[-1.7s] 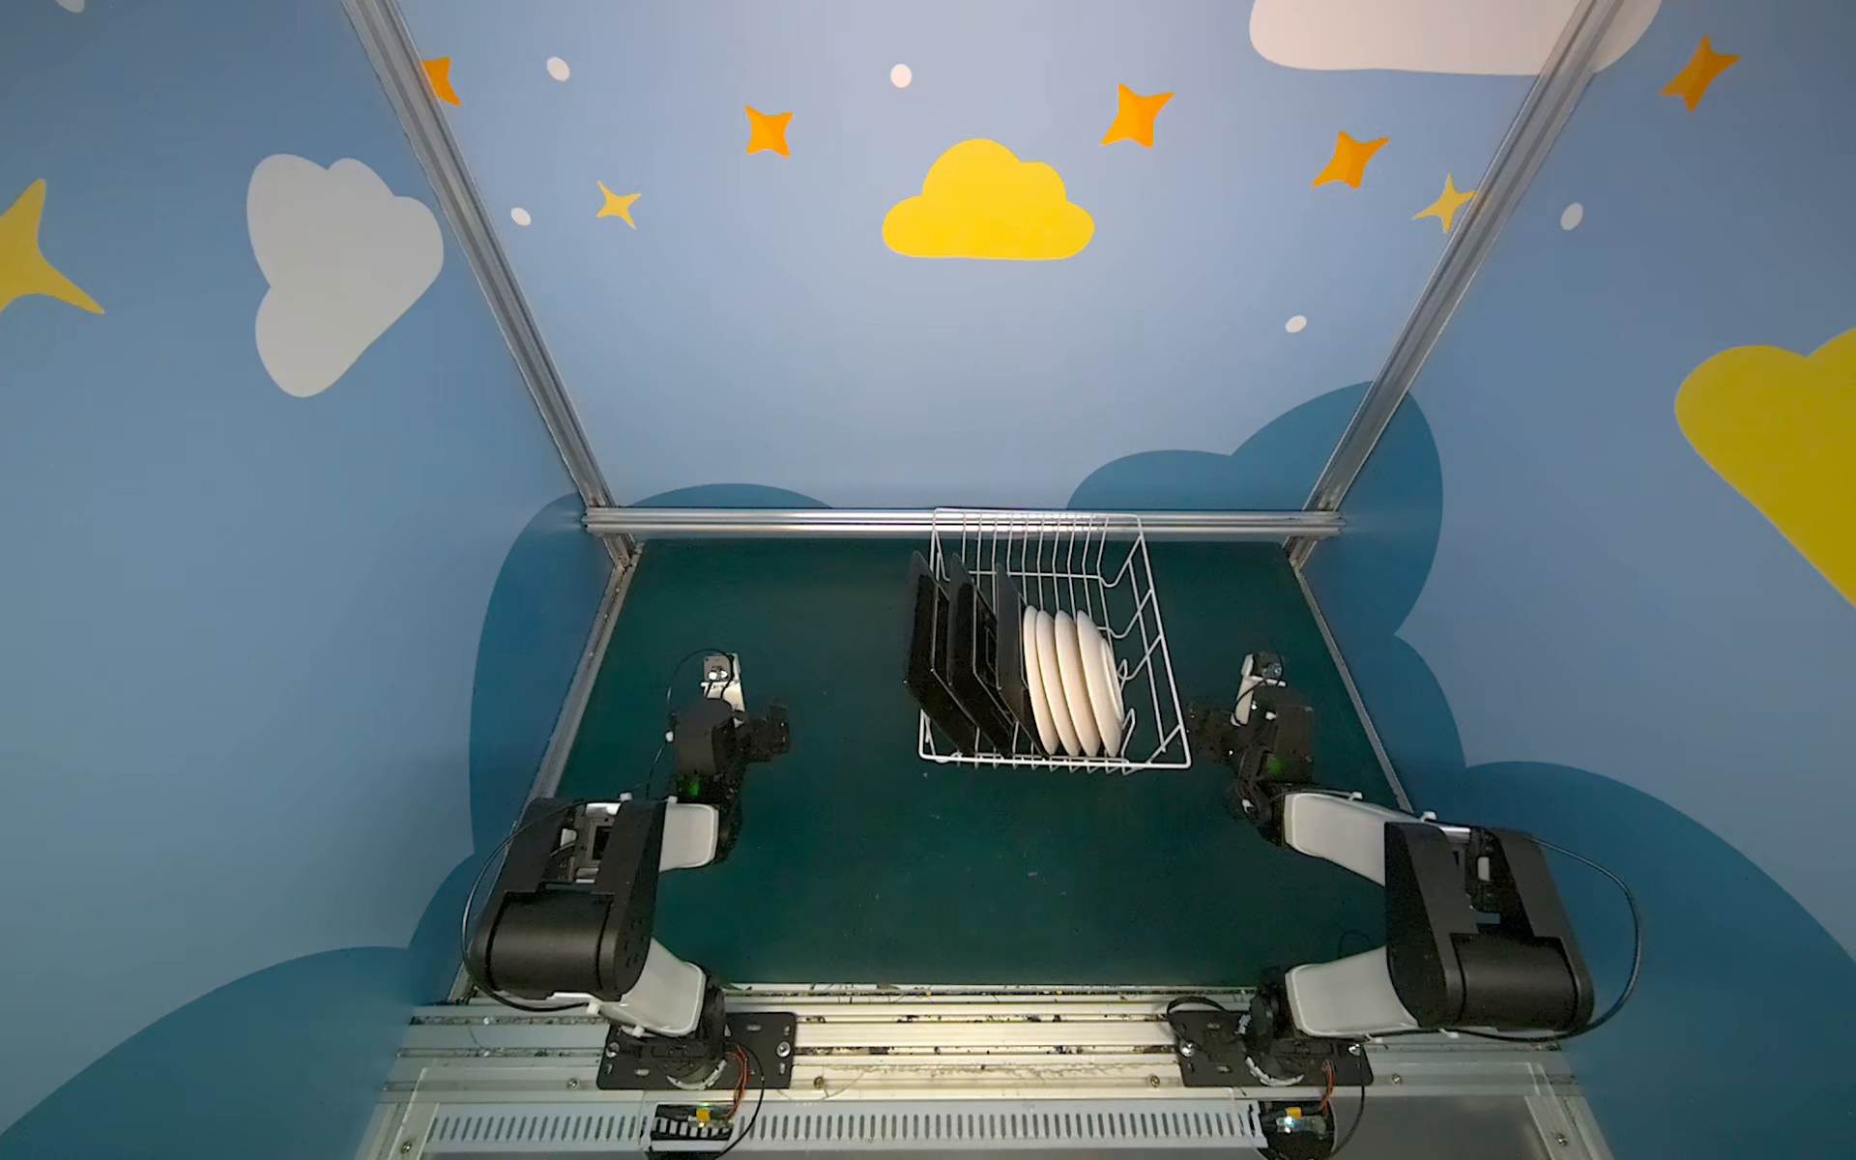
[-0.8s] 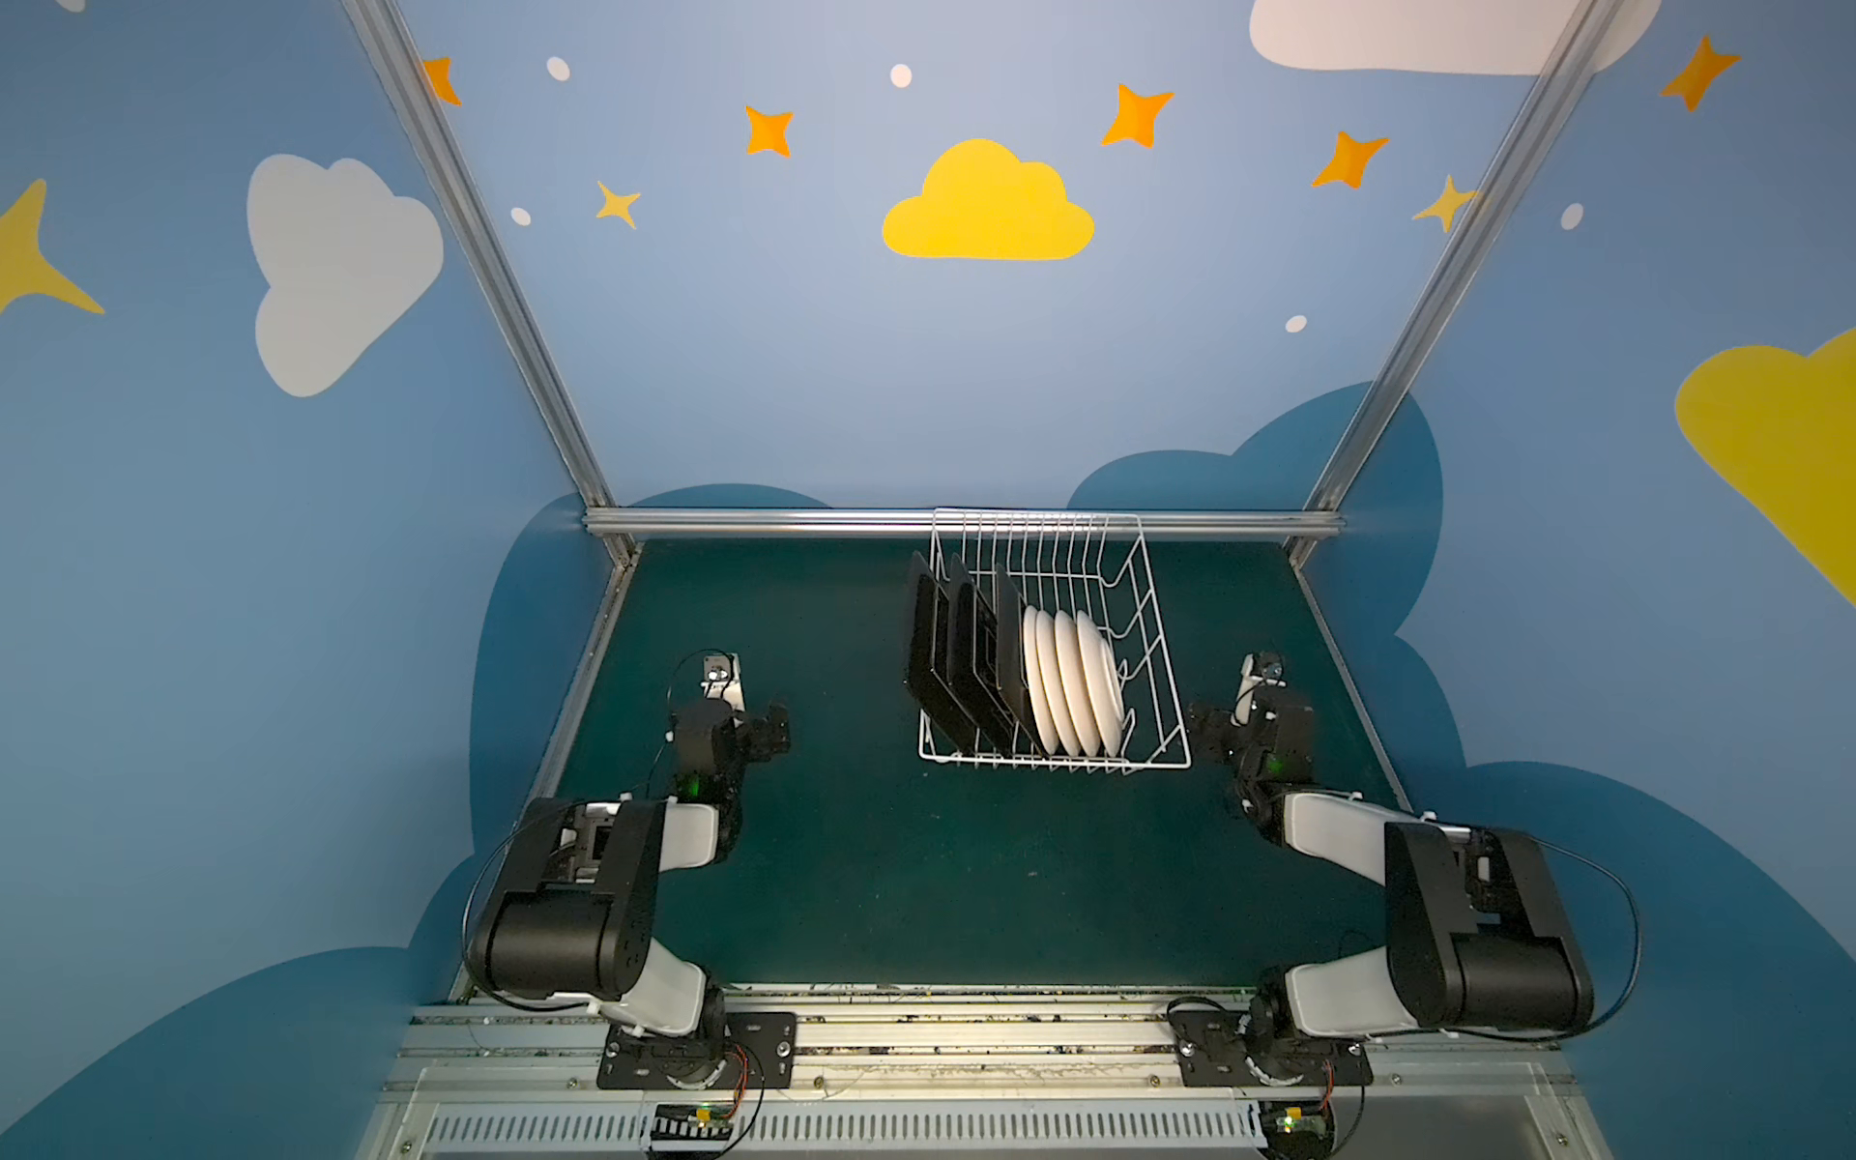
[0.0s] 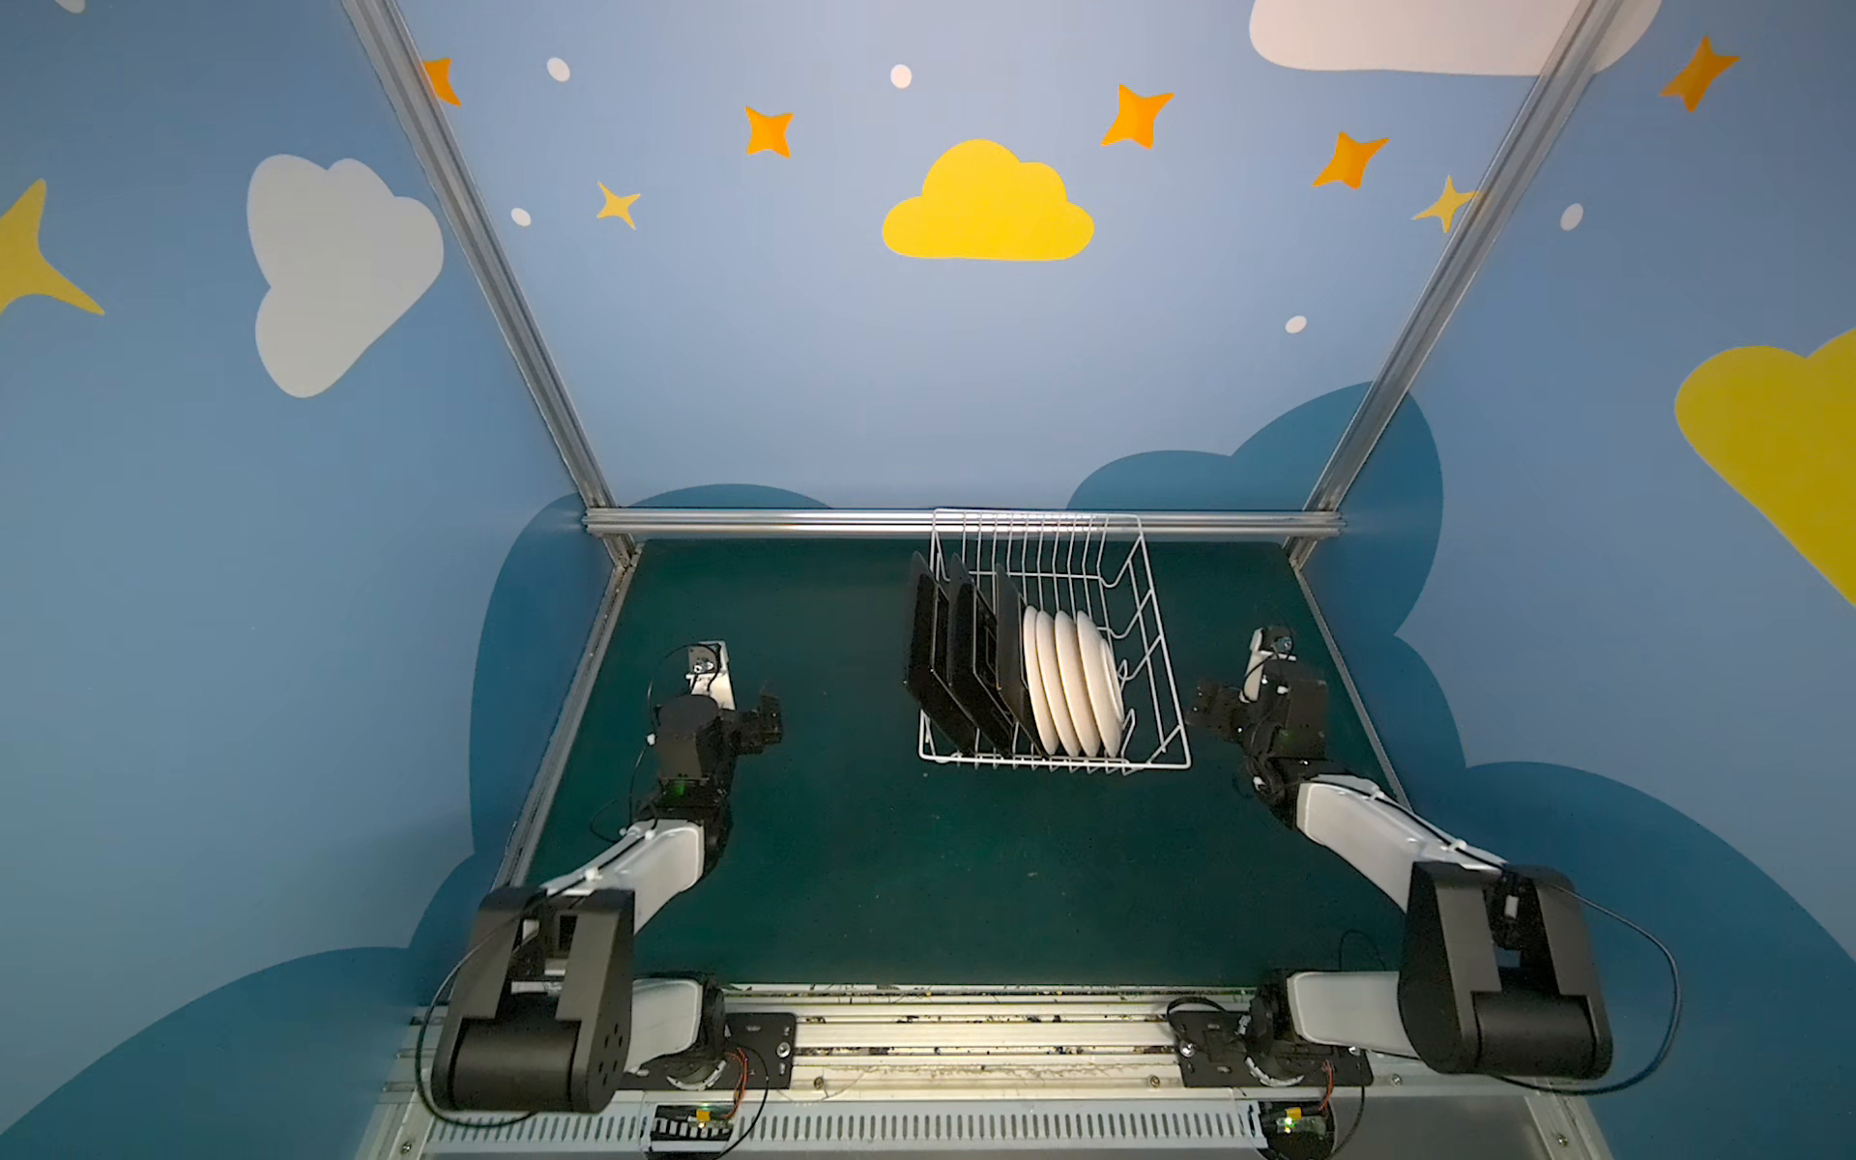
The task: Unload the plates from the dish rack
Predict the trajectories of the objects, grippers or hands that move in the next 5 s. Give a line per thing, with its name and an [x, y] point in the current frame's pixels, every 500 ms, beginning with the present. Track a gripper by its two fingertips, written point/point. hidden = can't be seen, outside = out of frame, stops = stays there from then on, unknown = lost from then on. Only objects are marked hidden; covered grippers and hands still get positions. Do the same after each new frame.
left gripper: [780, 705]/[783, 731] [807, 653]/[803, 691] [847, 612]/[838, 657] [911, 610]/[902, 649] [934, 612]/[928, 647] [938, 617]/[934, 651] stops
right gripper: [1198, 687]/[1198, 716] [1189, 651]/[1194, 690] [1176, 620]/[1186, 666] [1148, 634]/[1161, 678] [1131, 644]/[1146, 684] [1128, 650]/[1142, 689] stops

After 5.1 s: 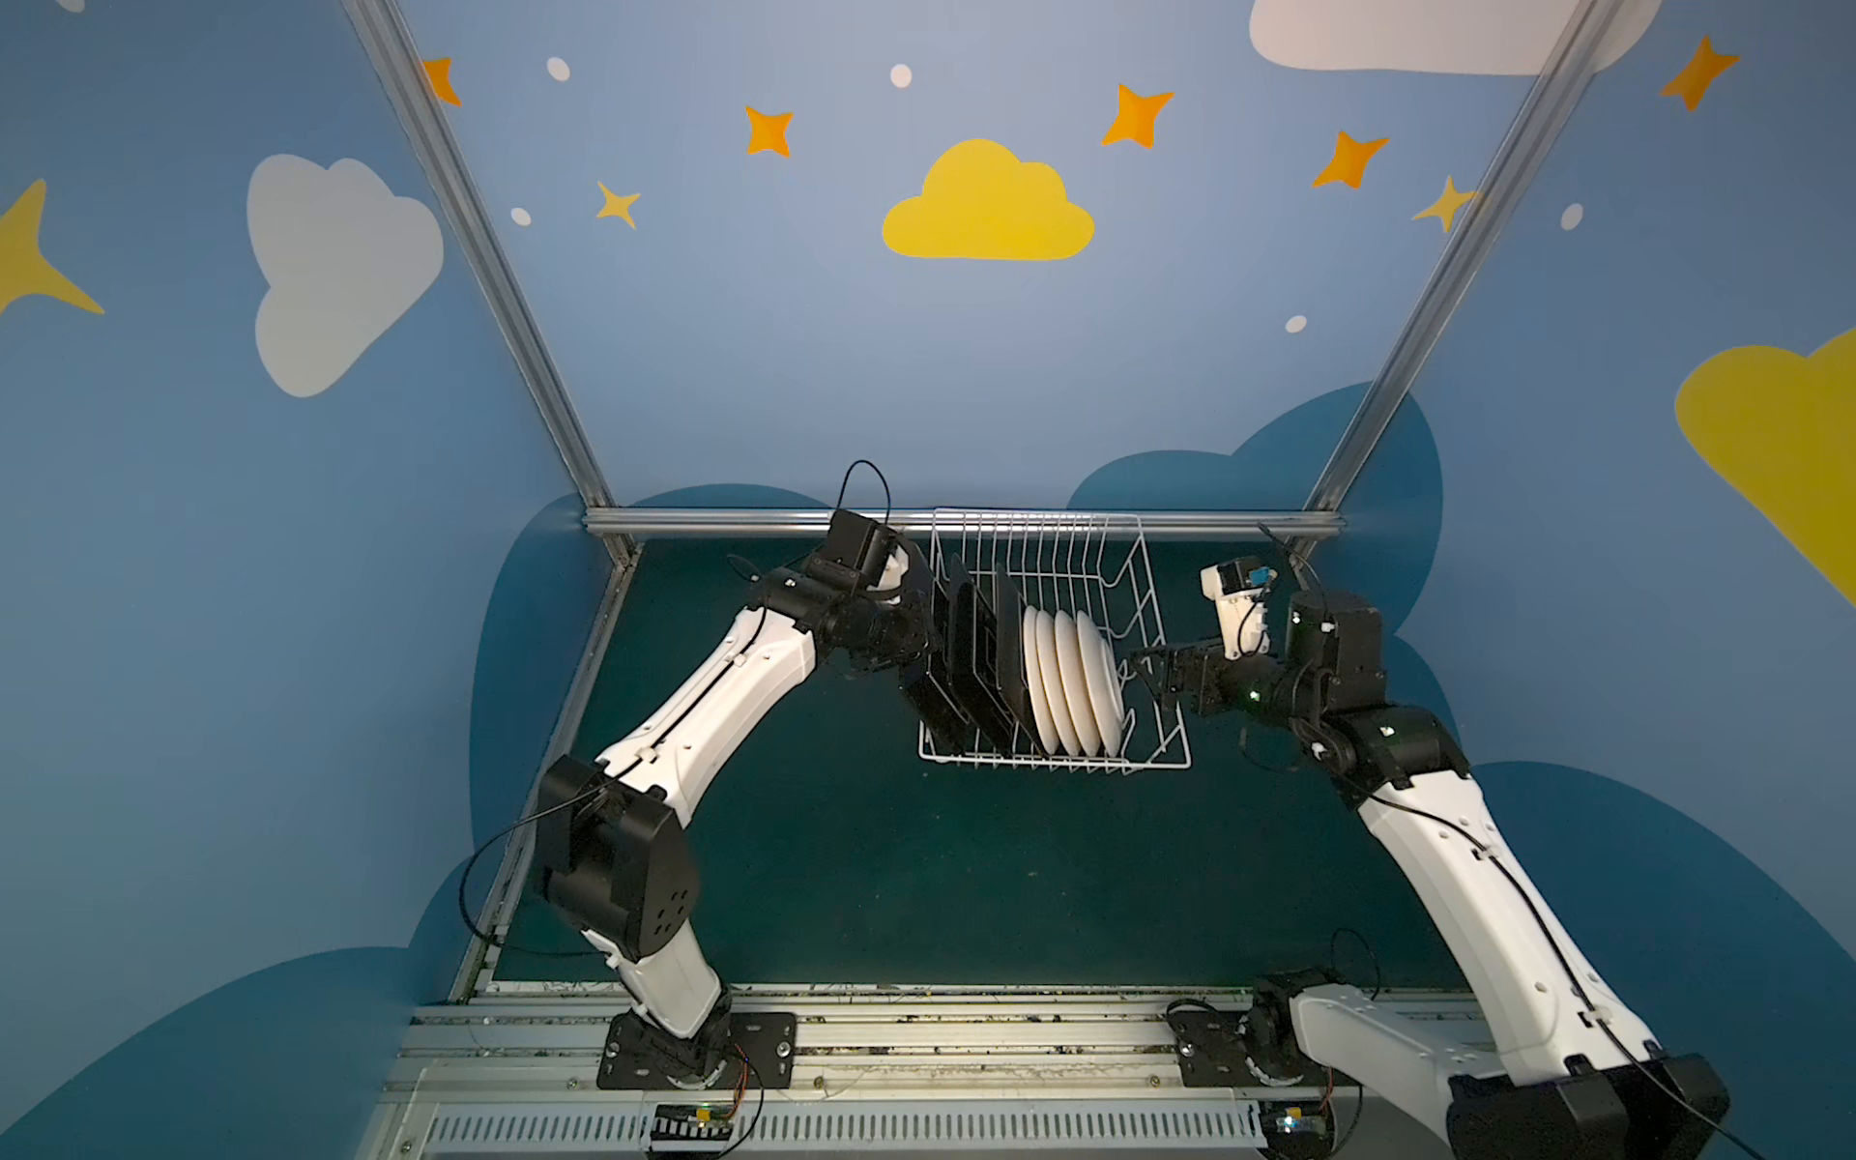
square floral plate: [934, 652] [916, 639] [898, 626] [861, 600] [861, 597] [870, 604] [892, 610] stops
left gripper: [934, 629]/[931, 644] [916, 624]/[913, 638] [898, 618]/[895, 633] [864, 606]/[861, 621] [861, 621]/[864, 632] [853, 637]/[860, 647] [869, 649]/[876, 659] [882, 651]/[887, 662] stops
right gripper: [1119, 658]/[1134, 696] [1116, 655]/[1130, 694] [1113, 652]/[1127, 692] [1108, 647]/[1122, 687] [1108, 621]/[1122, 664] [1075, 583]/[1091, 625] [1028, 553]/[1044, 593] [980, 568]/[998, 602] [956, 597]/[975, 622] [944, 615]/[962, 634] [948, 618]/[954, 629]

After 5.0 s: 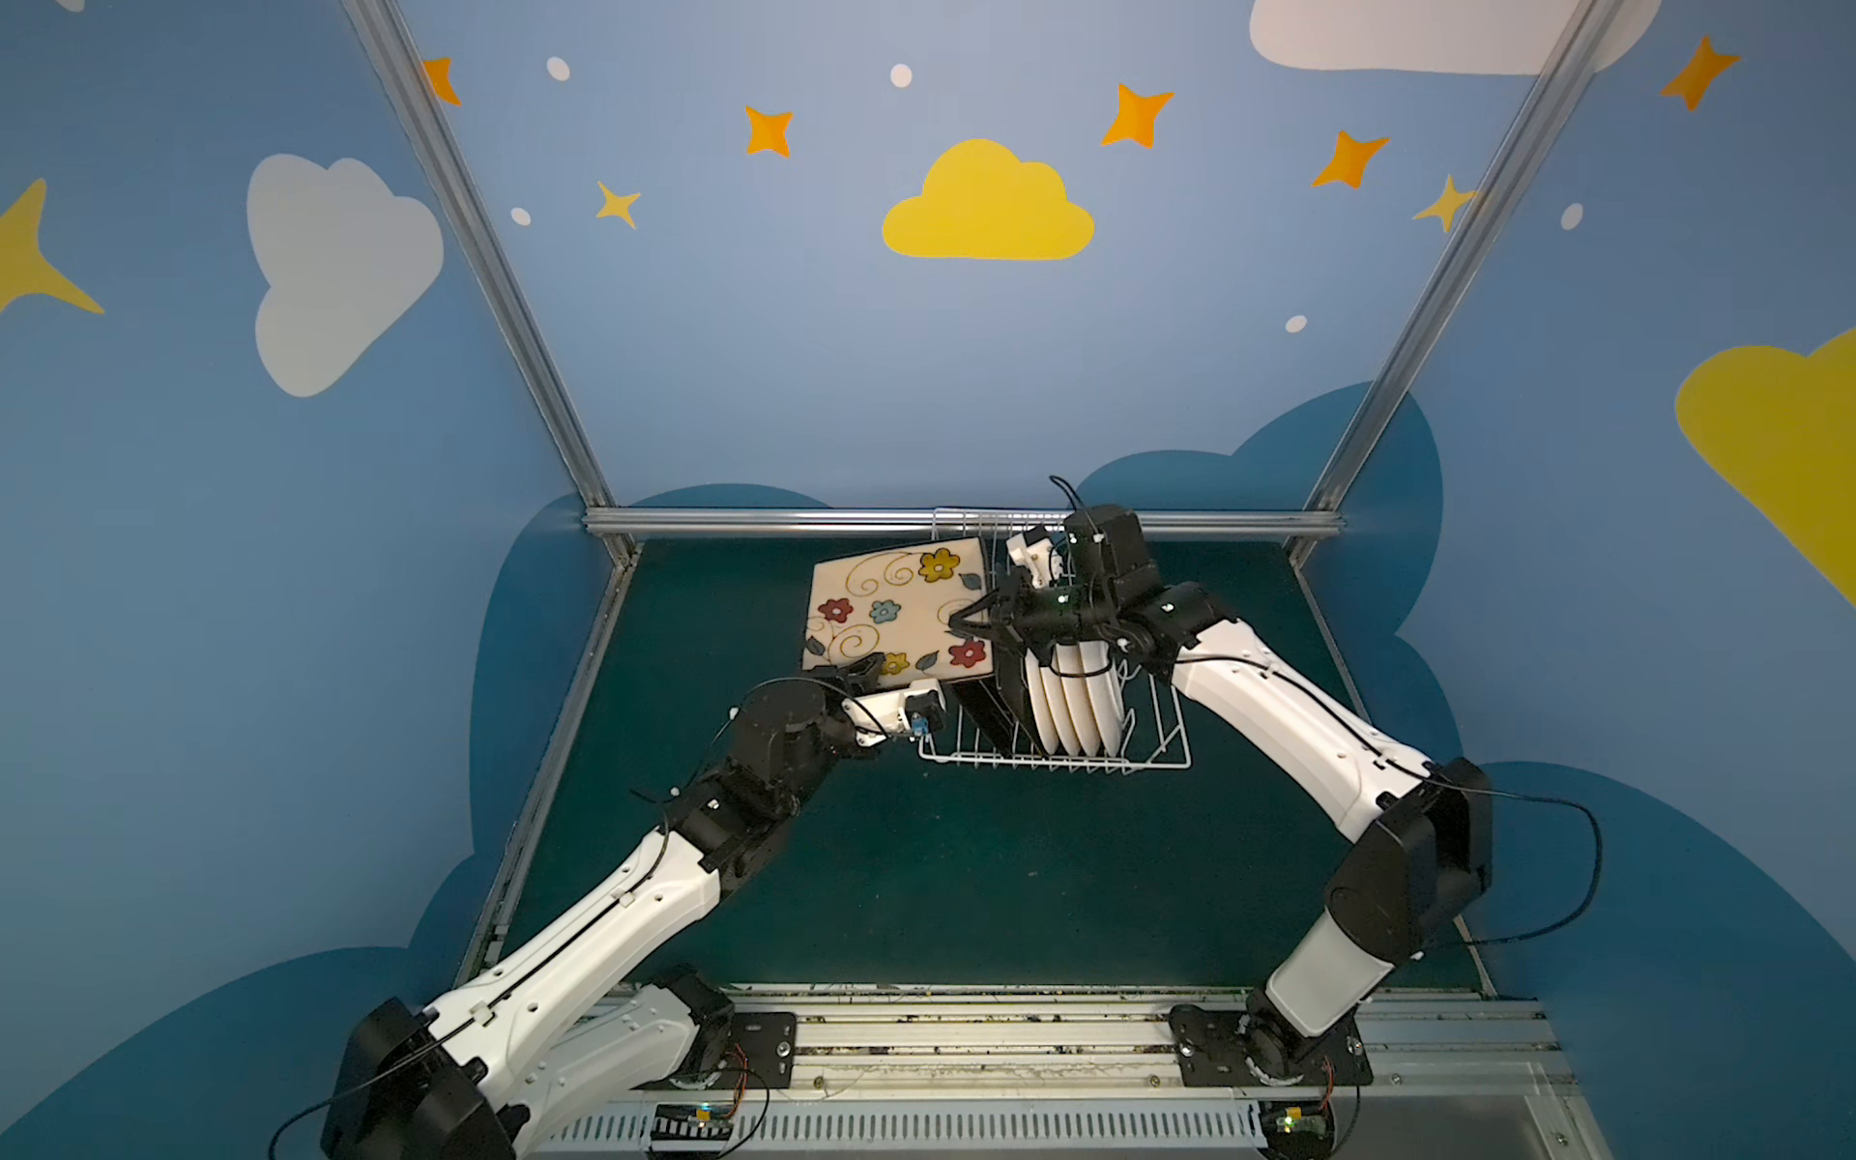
square floral plate: [899, 615] [925, 594] [957, 563] [963, 577] [960, 575] [954, 584] [948, 593] stops
left gripper: [882, 652]/[890, 670] [861, 600]/[914, 664] [777, 635]/[873, 690] [783, 588]/[875, 637] [865, 578]/[871, 623] [881, 587]/[881, 621] [896, 596]/[891, 619] [903, 604]/[896, 619] stops
right gripper: [948, 618]/[954, 629] [974, 600]/[980, 612] [1003, 571]/[1009, 583] [1009, 586]/[1015, 597] [1006, 583]/[1012, 595] [1002, 590]/[1007, 602] [997, 597]/[1003, 608] stops

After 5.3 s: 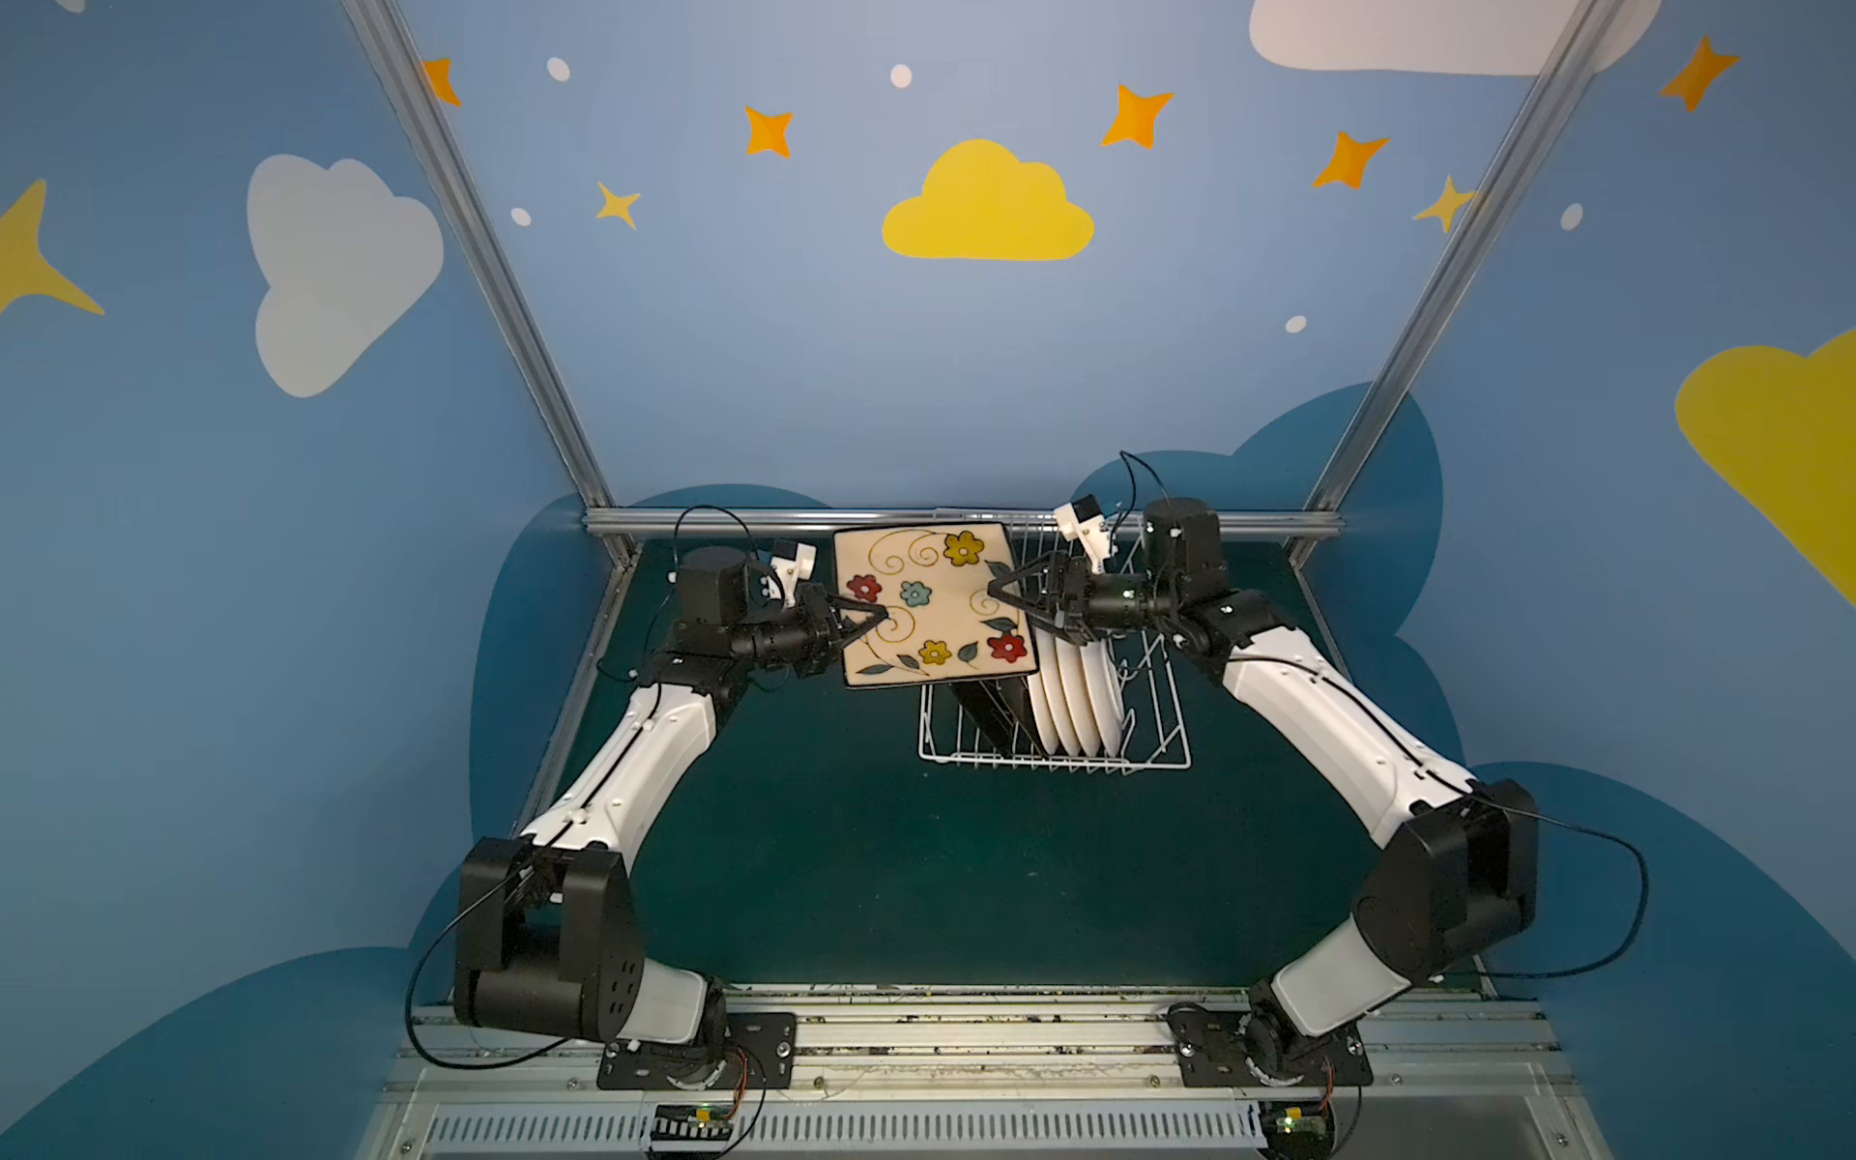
square floral plate: [931, 603] [866, 582] [795, 600] [780, 648] [780, 658] [781, 661] [776, 665] [772, 674] stops
left gripper: [887, 612]/[882, 623] [823, 590]/[818, 602] [757, 600]/[751, 612] [749, 639]/[744, 648] [751, 648]/[745, 657] [752, 652]/[746, 660] [744, 654]/[738, 663] [733, 665]/[727, 676] [735, 662]/[723, 681] [723, 610]/[710, 630] [793, 570]/[786, 608]
right gripper: [986, 589]/[1012, 623] [1010, 605]/[1031, 640] [1015, 644]/[1041, 679] [1003, 656]/[1029, 691] [990, 666]/[1017, 702] [979, 673]/[1008, 710] [976, 674]/[1005, 711] [972, 678]/[1001, 713] [974, 676]/[1003, 713] [981, 671]/[1010, 709] [1013, 670]/[1040, 710]

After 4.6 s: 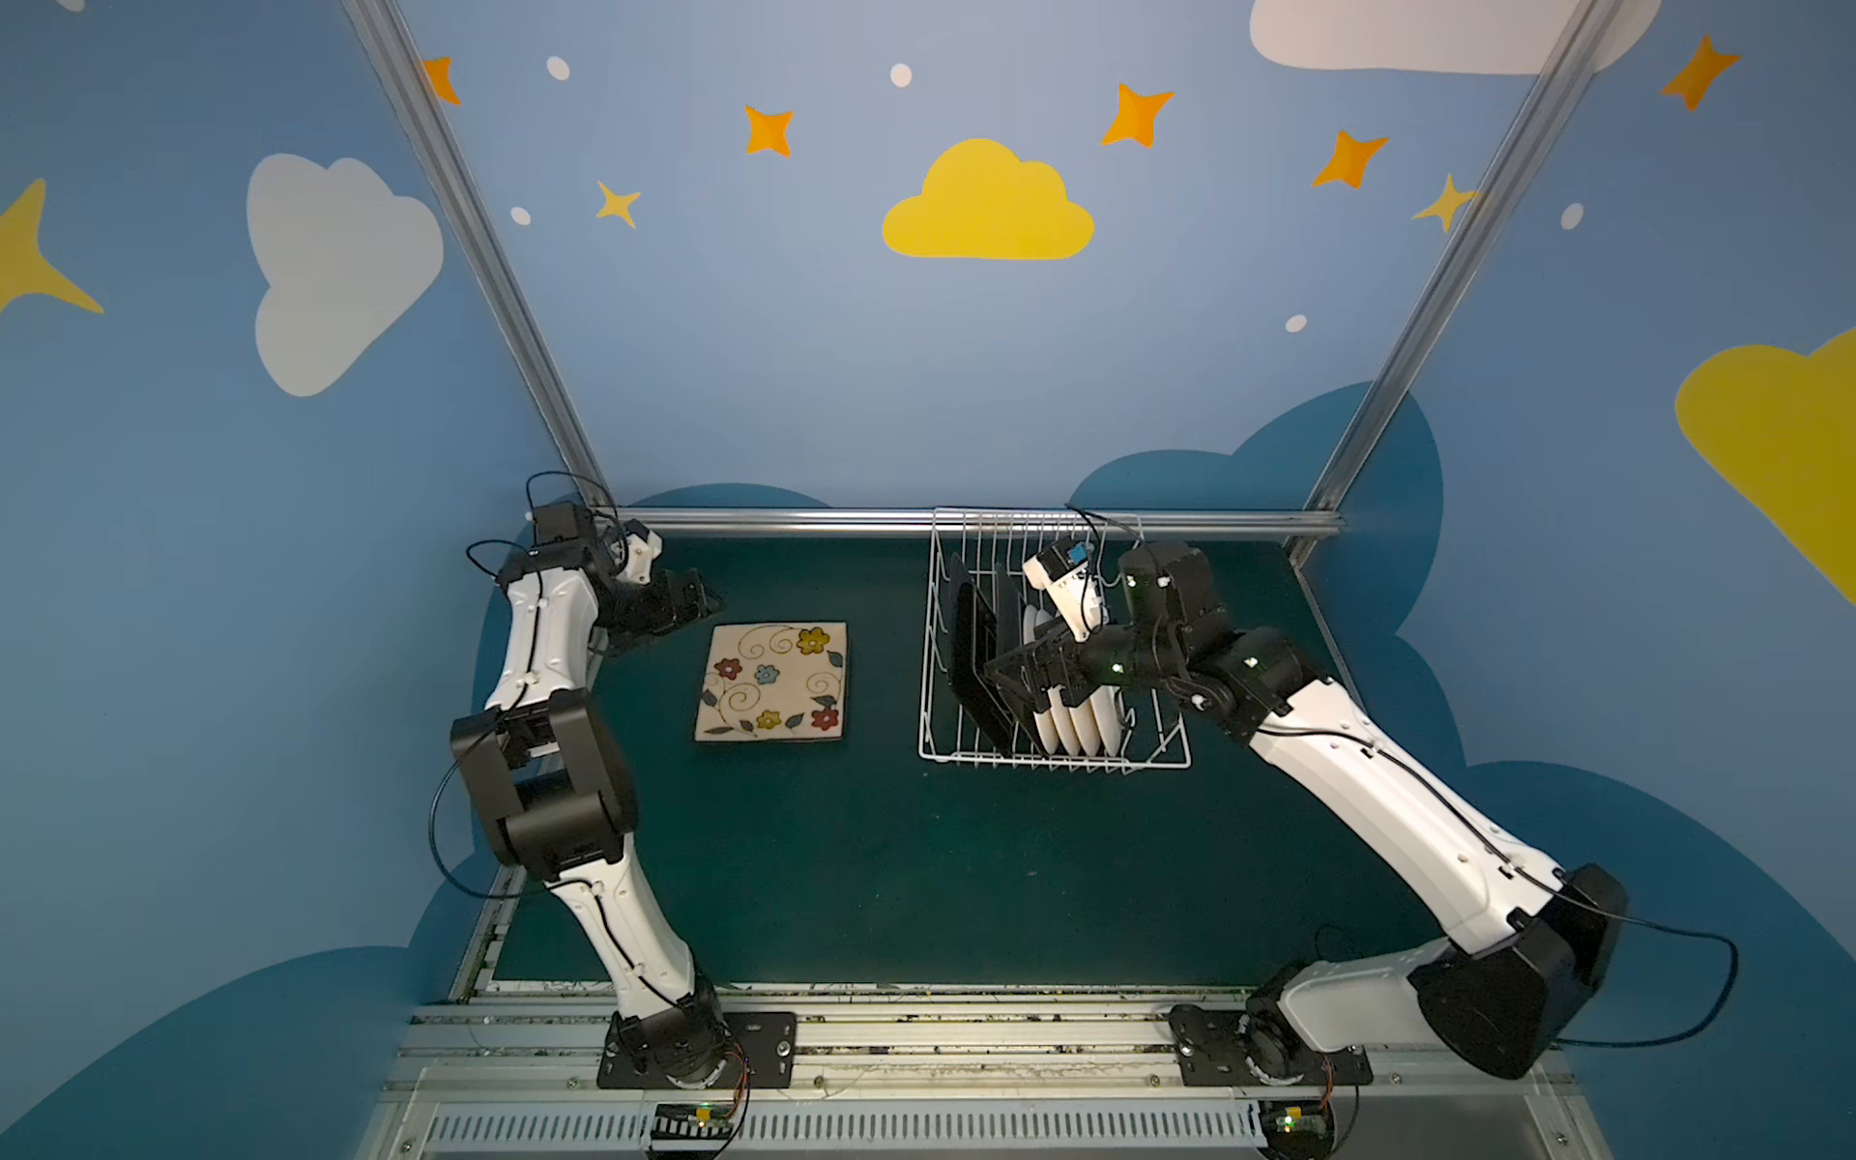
left gripper: [719, 597]/[708, 618] [812, 563]/[806, 606] [932, 612]/[923, 655] [975, 605]/[967, 646] [988, 608]/[981, 644] [991, 615]/[985, 646] [992, 621]/[986, 641] [990, 627]/[984, 641] [985, 629]/[981, 644] [978, 629]/[975, 644] [969, 629]/[966, 644]
right gripper: [983, 670]/[1012, 708] [1021, 670]/[1047, 710] [1037, 689]/[1066, 732] [1052, 690]/[1082, 734] stops

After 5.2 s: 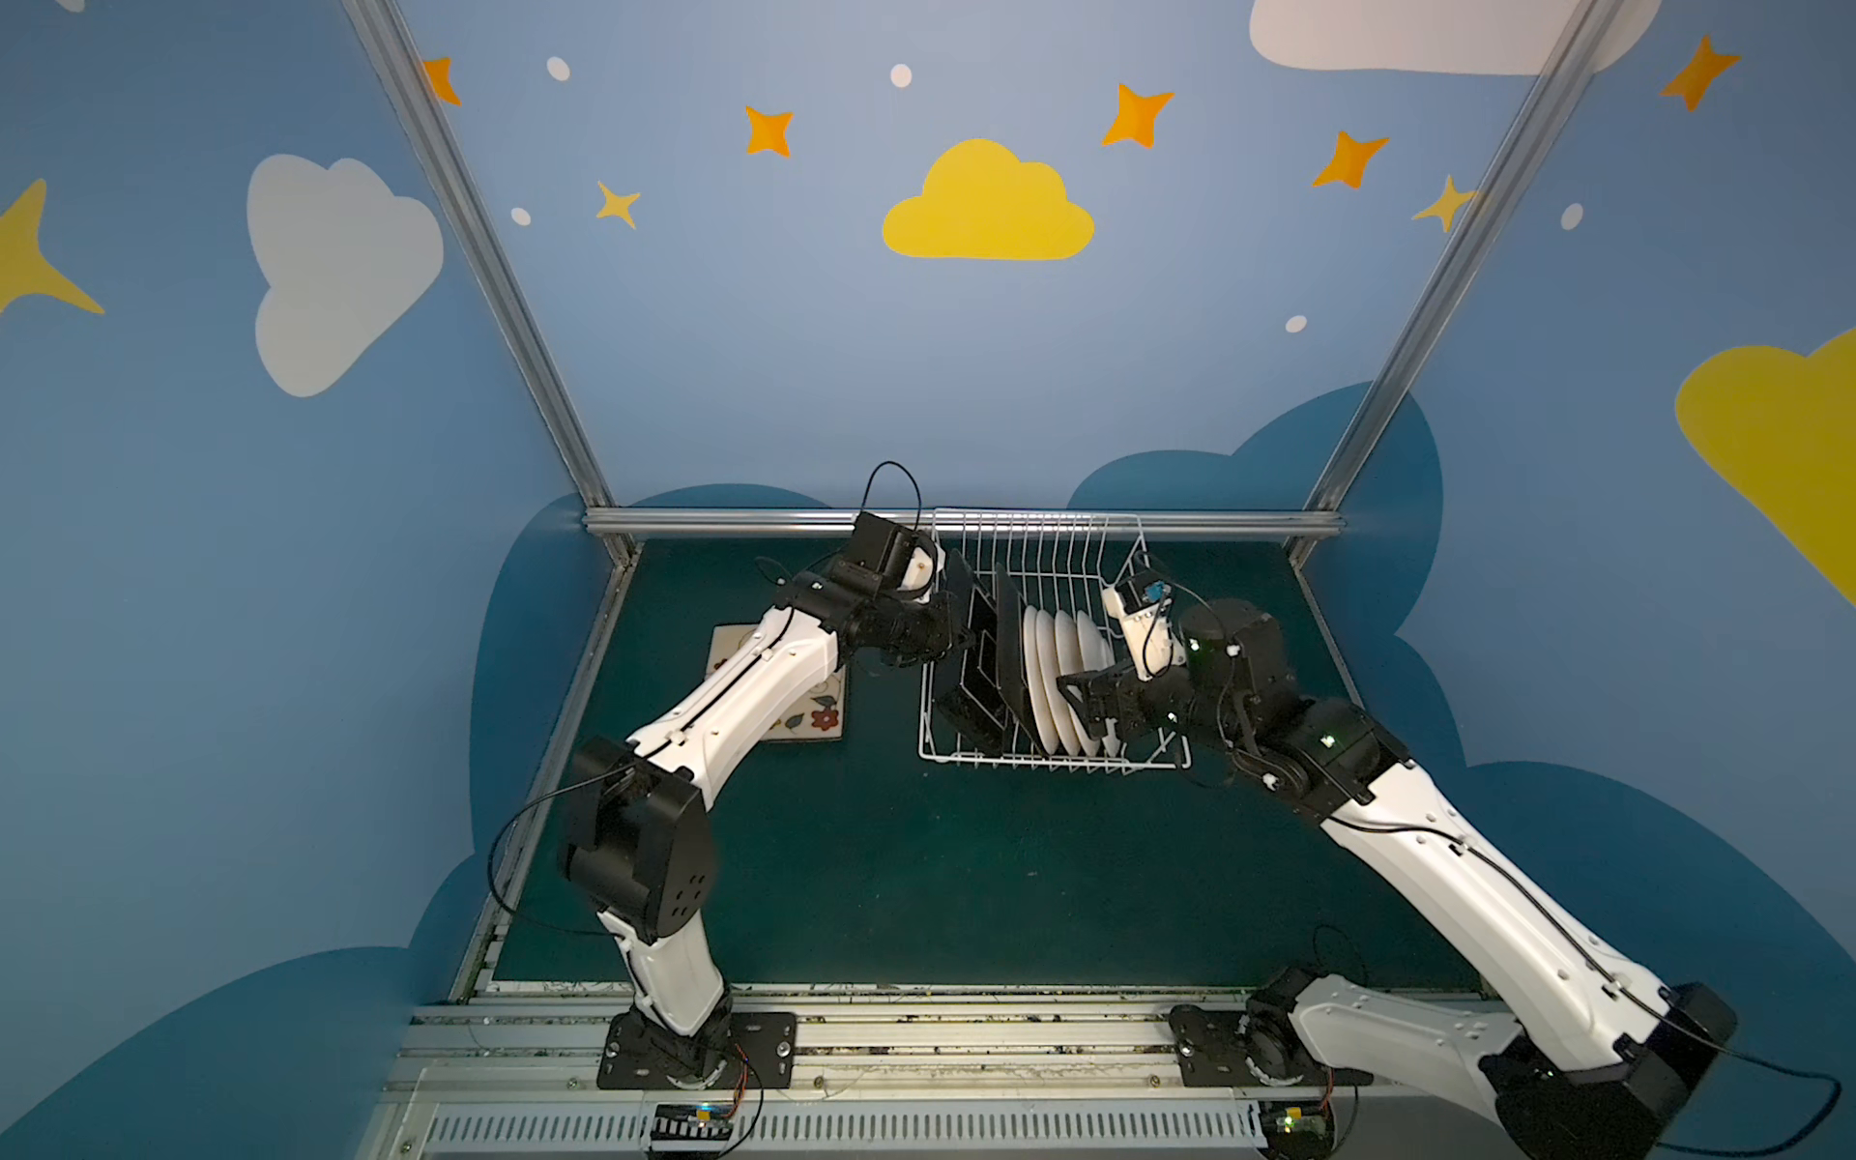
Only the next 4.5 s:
square floral plate: [974, 661] [953, 631] [935, 613] [931, 596] [931, 594] [942, 603] [956, 600] [960, 612] [957, 614] [971, 603]
left gripper: [966, 629]/[963, 644] [942, 618]/[940, 633] [926, 612]/[926, 627] [920, 615]/[925, 626] [909, 623]/[917, 635] [919, 637]/[924, 649] [944, 643]/[947, 655] [945, 652]/[948, 664] [940, 642]/[953, 677] [902, 610]/[945, 674]
right gripper: [1056, 679]/[1082, 725] [1056, 673]/[1082, 720] [1058, 659]/[1085, 708] [1058, 615]/[1085, 656] [1061, 588]/[1087, 625] [1056, 572]/[1082, 613] [1018, 566]/[1046, 606] [992, 597]/[1009, 621] [997, 610]/[1007, 623] [1014, 602]/[1021, 614]

